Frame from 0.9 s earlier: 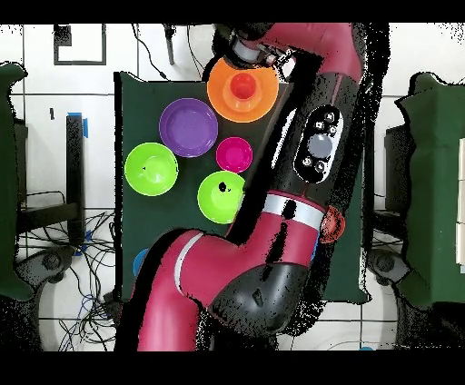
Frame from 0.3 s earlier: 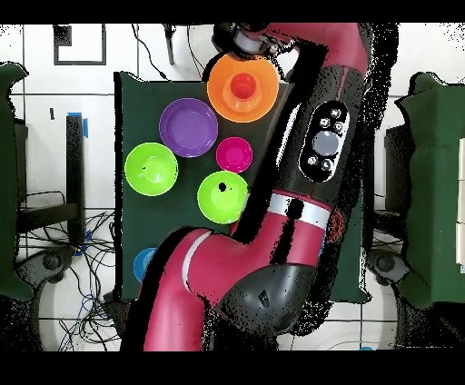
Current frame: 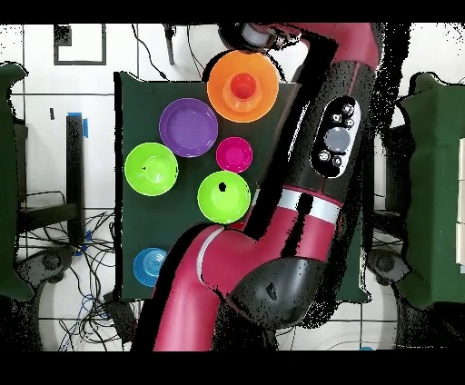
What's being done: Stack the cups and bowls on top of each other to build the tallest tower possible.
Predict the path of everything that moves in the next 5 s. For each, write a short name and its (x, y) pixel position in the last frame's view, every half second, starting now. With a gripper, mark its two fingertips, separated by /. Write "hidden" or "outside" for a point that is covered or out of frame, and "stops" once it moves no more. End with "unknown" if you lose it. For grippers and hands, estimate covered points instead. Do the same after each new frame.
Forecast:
gripper: (251, 33)/(267, 41) (247, 42)/(263, 50) (226, 71)/(242, 79) (222, 82)/(237, 92) (237, 98)/(251, 109) (237, 114)/(251, 125) (243, 122)/(256, 133) (233, 128)/(247, 137) (224, 128)/(238, 137) (223, 128)/(236, 137) (220, 131)/(234, 139)

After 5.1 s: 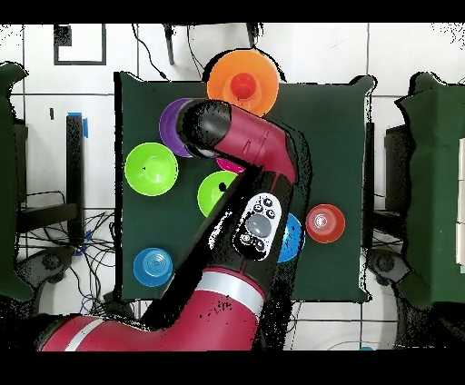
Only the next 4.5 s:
gripper: (219, 131)/(233, 139) (209, 130)/(222, 138) (212, 129)/(226, 136) (230, 133)/(242, 141) (226, 132)/(238, 140) (218, 124)/(231, 132) (219, 119)/(231, 127) (218, 120)/(231, 127) (218, 121)/(230, 128) (211, 130)/(223, 136)

